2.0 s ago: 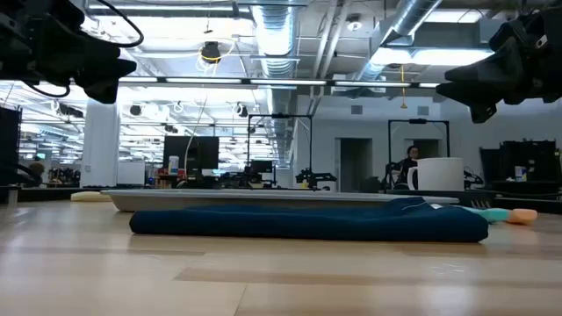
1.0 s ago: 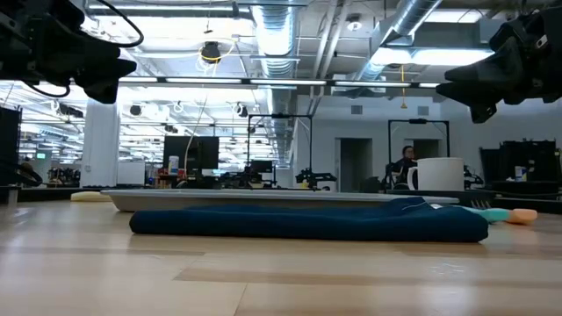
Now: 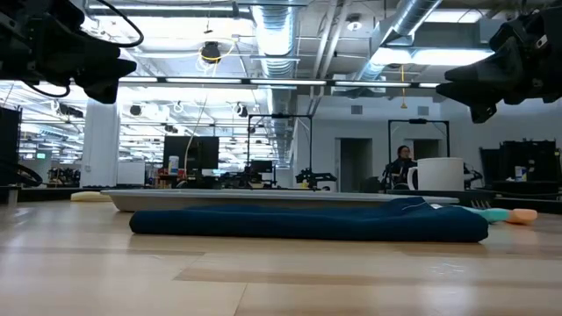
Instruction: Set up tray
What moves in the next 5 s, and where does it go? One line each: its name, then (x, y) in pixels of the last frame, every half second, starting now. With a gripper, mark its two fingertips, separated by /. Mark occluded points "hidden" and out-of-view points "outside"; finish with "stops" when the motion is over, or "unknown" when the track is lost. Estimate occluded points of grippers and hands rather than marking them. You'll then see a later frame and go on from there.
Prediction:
robot's left gripper: (133, 67)/(119, 57) (133, 67)/(119, 57) (133, 67)/(119, 57) (133, 67)/(119, 57) (133, 67)/(119, 57) (131, 66)/(116, 56) (145, 48)/(138, 40) (141, 24)/(133, 13) (169, 52)/(166, 45) (183, 48)/(179, 42) (183, 46)/(179, 39)
robot's right gripper: (444, 79)/(436, 91) (444, 79)/(436, 91) (444, 79)/(436, 91) (444, 79)/(436, 91) (444, 79)/(436, 91) (443, 79)/(435, 87) (454, 6)/(445, 20) (437, 40)/(437, 48) (428, 73)/(433, 72) (444, 127)/(444, 125) (442, 151)/(443, 152)

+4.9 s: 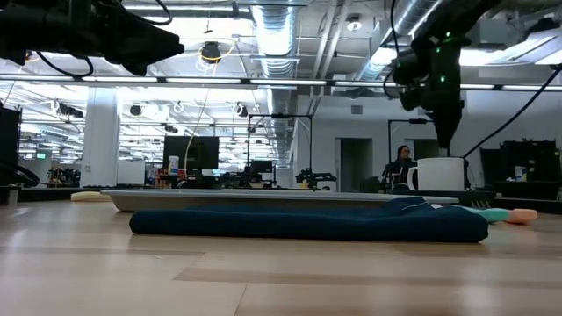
white mug: (438, 178) (438, 178) (438, 178) (438, 178) (438, 178) (438, 178) (439, 179) (423, 167) (396, 146) (321, 140) (283, 143)
robot's left gripper: (183, 46)/(179, 39) (183, 47)/(179, 40) (183, 47)/(179, 41) (183, 47)/(179, 41) (183, 47)/(179, 41) (183, 47)/(179, 41) (183, 47)/(179, 41) (183, 47)/(179, 41) (184, 48)/(180, 42) (176, 62)/(181, 61) (178, 68)/(180, 65)
robot's right gripper: (442, 149)/(443, 149) (434, 152)/(434, 153) (425, 151)/(425, 152) (425, 151)/(425, 152) (433, 159)/(432, 160) (436, 164)/(436, 164) (443, 170)/(442, 170) (434, 155)/(434, 155) (397, 133)/(397, 133) (315, 126)/(315, 126) (286, 129)/(286, 129)

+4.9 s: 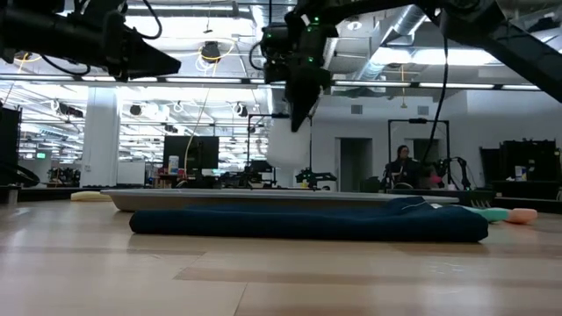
white mug: (286, 144) (271, 140) (260, 124) (248, 109) (238, 98) (233, 95) (221, 96) (191, 99) (193, 110) (212, 136) (211, 153)
robot's left gripper: (179, 67)/(181, 64) (180, 70)/(181, 66) (190, 84)/(192, 82) (201, 95)/(201, 95) (206, 91)/(206, 89) (206, 87)/(207, 87) (204, 89)/(205, 89) (198, 101)/(198, 101) (191, 114)/(191, 114) (203, 141)/(203, 141) (198, 153)/(198, 153)
robot's right gripper: (291, 131)/(291, 131) (282, 123)/(282, 123) (277, 107)/(277, 107) (272, 95)/(272, 95) (259, 81)/(259, 81) (255, 80)/(255, 80) (256, 83)/(252, 82) (284, 72)/(280, 72) (299, 77)/(297, 79) stops

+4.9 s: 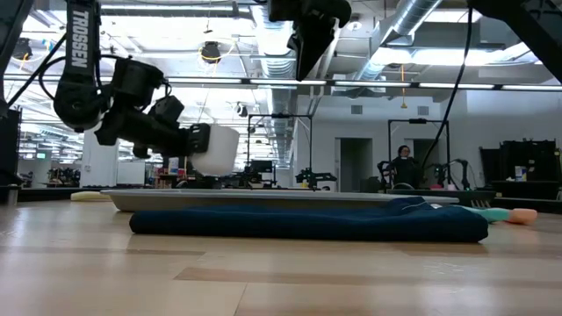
white mug: (212, 150) (207, 162) (209, 168) (210, 169) (210, 171) (212, 172) (215, 175) stops
robot's left gripper: (200, 150)/(200, 150) (191, 158)/(191, 158) (192, 164)/(192, 164) (193, 166)/(193, 166) (193, 167)/(193, 167) (190, 167)/(198, 168) (191, 170)/(199, 173) (184, 167)/(192, 170) (192, 138)/(198, 138) (198, 114)/(199, 114) (202, 103)/(201, 102)
robot's right gripper: (302, 78)/(299, 80) (301, 77)/(299, 79) (301, 77)/(299, 79) (301, 77)/(299, 79) (301, 77)/(299, 79) (301, 77)/(299, 79) (301, 77)/(299, 79) (302, 77)/(300, 79) (311, 78)/(309, 81) (369, 62)/(365, 68) (416, 132)/(414, 135)

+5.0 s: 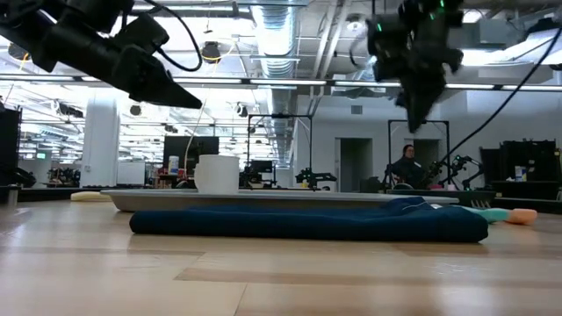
robot's left gripper: (202, 103)/(201, 102) (200, 81)/(192, 78) (213, 86)/(209, 82) (216, 97)/(215, 95) stops
robot's right gripper: (416, 132)/(414, 135) (438, 162)/(437, 163) (429, 161)/(428, 162) (435, 166)/(433, 166) (453, 181)/(450, 181) (447, 182)/(445, 182) (458, 196)/(456, 196) stops

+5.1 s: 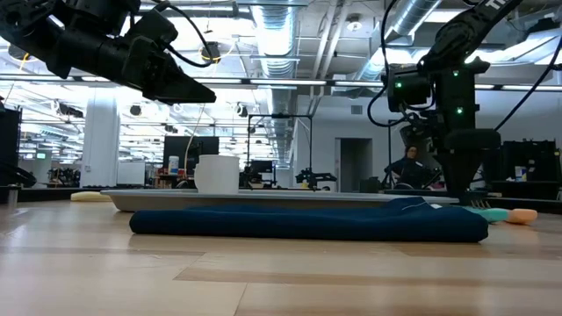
dark round plate: (436, 198) (436, 198) (429, 194) (427, 193) (433, 197) (435, 198) (434, 198) (434, 198) (433, 195) (431, 188) (430, 183)
robot's right gripper: (459, 197)/(453, 195) (443, 185)/(438, 183) (453, 197)/(450, 194) (454, 200)/(451, 196) (460, 196)/(455, 193) (442, 186)/(437, 182) (443, 196)/(439, 191) (440, 197)/(436, 193) (442, 197)/(442, 197) (447, 193)/(447, 193) (420, 164)/(420, 164)

